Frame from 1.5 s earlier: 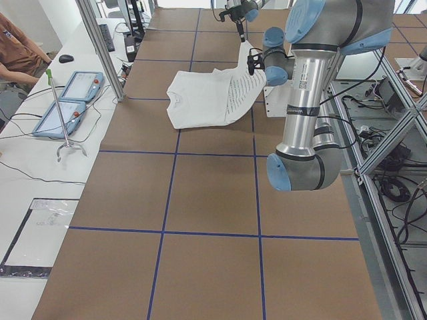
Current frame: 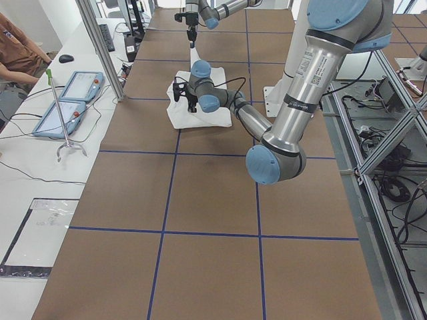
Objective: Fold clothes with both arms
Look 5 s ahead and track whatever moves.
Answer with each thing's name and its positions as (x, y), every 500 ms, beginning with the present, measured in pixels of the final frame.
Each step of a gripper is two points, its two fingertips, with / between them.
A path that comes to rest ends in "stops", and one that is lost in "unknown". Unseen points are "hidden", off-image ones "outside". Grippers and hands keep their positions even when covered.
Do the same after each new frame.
robot's left gripper: (192, 108)/(192, 108) (180, 119)/(180, 119) (179, 116)/(179, 116) (179, 115)/(179, 115) (179, 118)/(178, 113) (178, 122)/(177, 108) (179, 117)/(177, 103) (180, 116)/(178, 101) (180, 117)/(178, 103) stops
robot's right gripper: (193, 48)/(193, 48) (190, 51)/(190, 51) (186, 54)/(186, 54) (180, 59)/(180, 59) (182, 64)/(182, 63) (179, 63)/(183, 62) (188, 64)/(193, 62) (208, 65)/(211, 63) (213, 69)/(216, 65) (215, 74)/(218, 70) (215, 74)/(219, 70)

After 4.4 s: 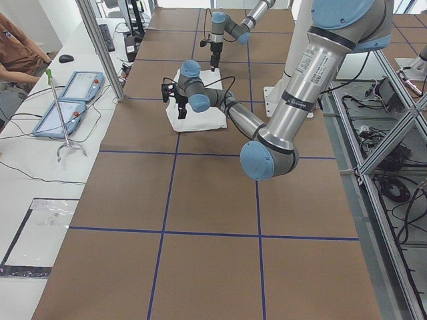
white shirt: (196, 101) (196, 101) (198, 99) (202, 95) (211, 90) (226, 85) (239, 81) stops
robot's left gripper: (180, 119)/(178, 105) (180, 120)/(178, 105) (180, 120)/(178, 106) (180, 120)/(178, 106) (180, 119)/(178, 105) (180, 120)/(178, 105) (179, 118)/(177, 104) (180, 114)/(179, 99) (210, 103)/(205, 89) (230, 104)/(224, 91) (236, 108)/(229, 95)
robot's right gripper: (215, 73)/(218, 70) (215, 74)/(219, 70) (216, 74)/(218, 72) (219, 68)/(219, 68) (230, 61)/(230, 61) (258, 60)/(258, 60) (274, 63)/(273, 62) (258, 59)/(257, 57) (233, 46)/(234, 46) (225, 40)/(226, 41) (224, 40)/(226, 41)

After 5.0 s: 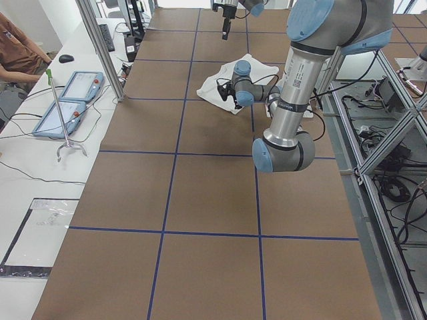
white shirt: (238, 83) (238, 83) (237, 82) (237, 82) (237, 81) (232, 84) (226, 88) (212, 94) (204, 96) (197, 97) (193, 98)
robot's left gripper: (236, 108)/(229, 95) (235, 112)/(228, 100) (236, 113)/(229, 101) (237, 114)/(231, 103) (235, 108)/(234, 106) (231, 107)/(230, 106) (213, 109)/(213, 108) (189, 111)/(189, 110) (168, 109)/(168, 108) (159, 107)/(159, 106) (155, 104)/(155, 103)
robot's right gripper: (224, 40)/(226, 41) (224, 40)/(225, 40) (223, 40)/(225, 40) (222, 40)/(224, 40) (221, 39)/(223, 39) (220, 39)/(222, 40) (219, 39)/(221, 39) (218, 39)/(220, 40) stops

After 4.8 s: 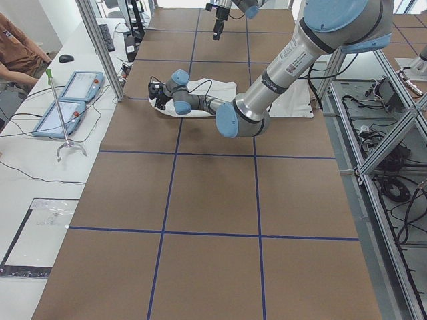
robot's left gripper: (156, 106)/(156, 105) (152, 107)/(151, 97) (150, 108)/(149, 93) (171, 108)/(171, 93) (192, 107)/(191, 91) (194, 111)/(193, 95) (196, 112)/(196, 96) (196, 112)/(195, 96) (198, 114)/(197, 98) stops
robot's right gripper: (215, 41)/(217, 40) (213, 42)/(216, 42) (209, 47)/(212, 45) (210, 65)/(211, 57) (217, 82)/(216, 72) (224, 89)/(222, 79) (225, 91)/(223, 80) (227, 91)/(224, 80) (227, 89)/(224, 78) (227, 84)/(223, 73) (225, 80)/(222, 69)

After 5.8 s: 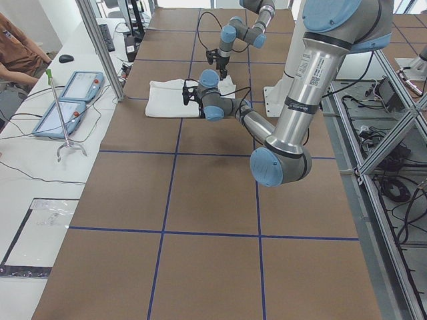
robot's left gripper: (201, 116)/(199, 100) (200, 116)/(199, 101) (200, 118)/(199, 103) (199, 117)/(198, 102) (199, 116)/(198, 101) (199, 115)/(198, 99) (198, 112)/(198, 97) (198, 111)/(198, 96) (195, 112)/(195, 96) stops
robot's right gripper: (222, 80)/(219, 70) (215, 84)/(211, 74) (208, 86)/(204, 76) (203, 89)/(200, 78) (203, 89)/(199, 78) (201, 86)/(197, 75) (198, 74)/(194, 63) (196, 61)/(192, 51) (185, 69)/(182, 60) (181, 76)/(178, 66) (180, 81)/(176, 71)

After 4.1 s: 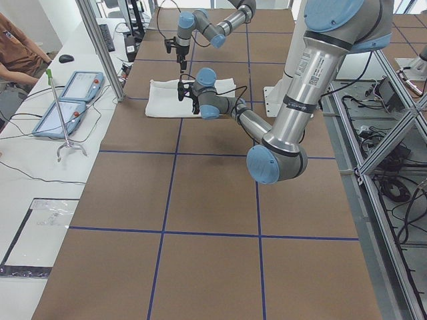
robot's left gripper: (194, 111)/(194, 96) (193, 111)/(193, 95) (192, 111)/(192, 95) (188, 106)/(188, 90) (188, 103)/(188, 86) (189, 102)/(189, 85) (189, 99)/(189, 83) (190, 97)/(190, 80) (201, 92)/(200, 75) (230, 93)/(225, 79) (241, 107)/(235, 94)
robot's right gripper: (183, 72)/(180, 62) (180, 78)/(177, 68) (180, 82)/(176, 72) (184, 86)/(181, 76) (188, 88)/(184, 78) (186, 85)/(183, 75) (184, 79)/(181, 69) (183, 72)/(179, 63) (190, 64)/(186, 56) (205, 56)/(202, 49) (211, 55)/(210, 49)

